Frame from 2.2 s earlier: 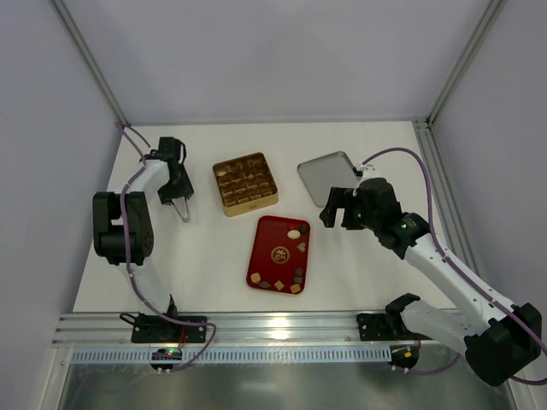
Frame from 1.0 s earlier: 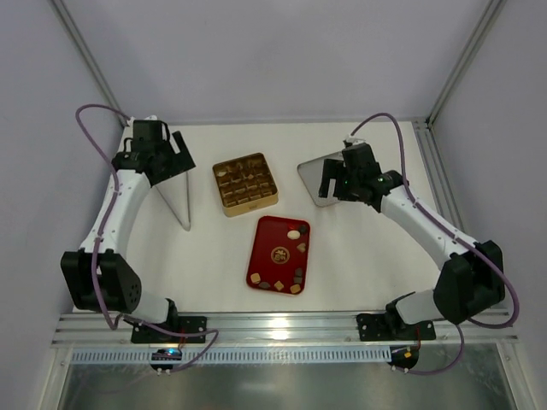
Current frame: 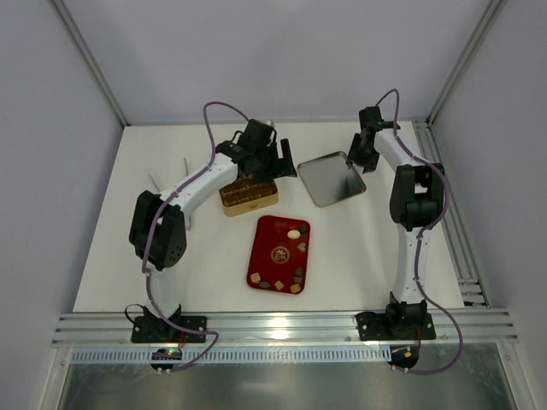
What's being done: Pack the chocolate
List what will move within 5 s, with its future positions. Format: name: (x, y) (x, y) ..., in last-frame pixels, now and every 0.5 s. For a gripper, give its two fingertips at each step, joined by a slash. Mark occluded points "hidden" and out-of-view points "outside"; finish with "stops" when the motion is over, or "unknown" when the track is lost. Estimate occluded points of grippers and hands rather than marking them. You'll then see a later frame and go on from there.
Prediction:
gold tin lid with bear print and silver underside: (332, 179) (330, 179) (328, 167) (331, 171) (332, 175) (330, 176) (329, 176) (330, 175) (329, 173) (319, 178) (309, 181)
robot's left gripper: (274, 181)/(296, 175) (287, 180)/(308, 174) (291, 178)/(310, 171) (292, 173)/(311, 167) (292, 178)/(311, 172) (297, 179)/(315, 172) (302, 184)/(315, 178) (311, 174)/(315, 171) (313, 170)/(314, 169) (303, 172)/(304, 171) (290, 177)/(291, 176)
robot's right gripper: (350, 170)/(363, 173) (352, 175)/(358, 176) (354, 178)/(354, 179) (357, 186)/(357, 186) (358, 182)/(359, 182) (358, 182)/(358, 183) (356, 185)/(357, 186) (357, 188)/(357, 189) (351, 186)/(358, 190) (340, 178)/(359, 181) (298, 205)/(318, 192)

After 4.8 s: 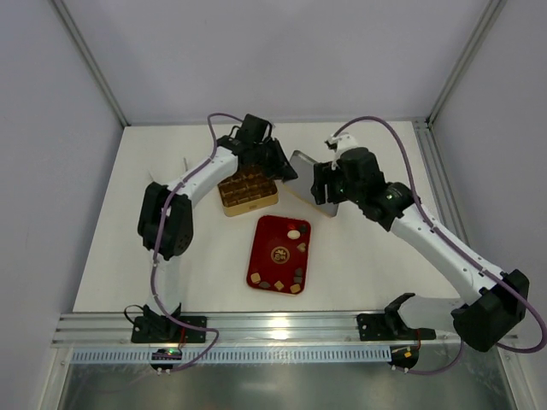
gold tin lid with bear print and silver underside: (311, 183) (308, 180) (307, 181) (303, 183) (297, 187) (268, 155) (243, 163) (240, 164) (242, 167) (246, 171) (248, 176)
robot's left gripper: (295, 177)/(296, 176) (289, 179)/(290, 178) (287, 181)/(289, 180) (276, 182)/(292, 170) (239, 127)/(254, 108) (203, 129)/(220, 110) (199, 175)/(218, 159) (203, 185)/(223, 170) (211, 187)/(229, 173) (215, 188)/(232, 174) (217, 189)/(233, 176)
robot's right gripper: (314, 189)/(335, 184) (293, 209)/(310, 194) (300, 197)/(308, 188) (299, 190)/(301, 188) (289, 187)/(290, 185) (271, 146)/(273, 145) (241, 166)/(241, 167) (247, 156)/(247, 157) (248, 161)/(248, 163) (251, 164)/(252, 167) (256, 172)/(258, 177)

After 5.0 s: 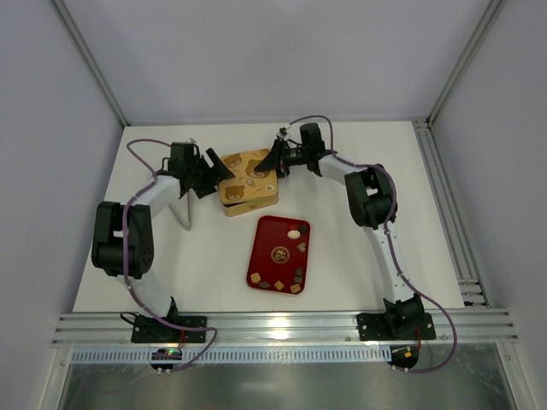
gold tin lid with bear print and silver underside: (248, 176) (254, 175) (256, 175) (260, 175) (262, 175) (262, 176) (259, 174) (257, 175) (256, 177) (253, 179) (253, 180)
robot's right gripper: (256, 172)/(258, 177) (262, 173)/(266, 179) (267, 173)/(273, 179) (271, 173)/(278, 179) (275, 170)/(283, 177) (278, 172)/(287, 178) (277, 165)/(287, 170) (274, 171)/(284, 176) (269, 172)/(280, 175) (266, 177)/(278, 177) (262, 179)/(277, 178)

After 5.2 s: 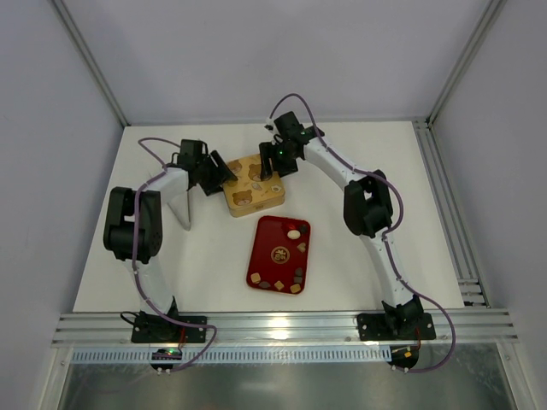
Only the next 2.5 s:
robot's left gripper: (224, 189)/(236, 179) (223, 187)/(232, 180) (223, 187)/(231, 180) (217, 184)/(233, 174) (200, 155)/(221, 145) (182, 193)/(206, 186)
robot's right gripper: (261, 180)/(278, 178) (264, 181)/(278, 180) (267, 182)/(278, 182) (265, 175)/(281, 175) (289, 143)/(312, 142) (329, 178)/(357, 179)

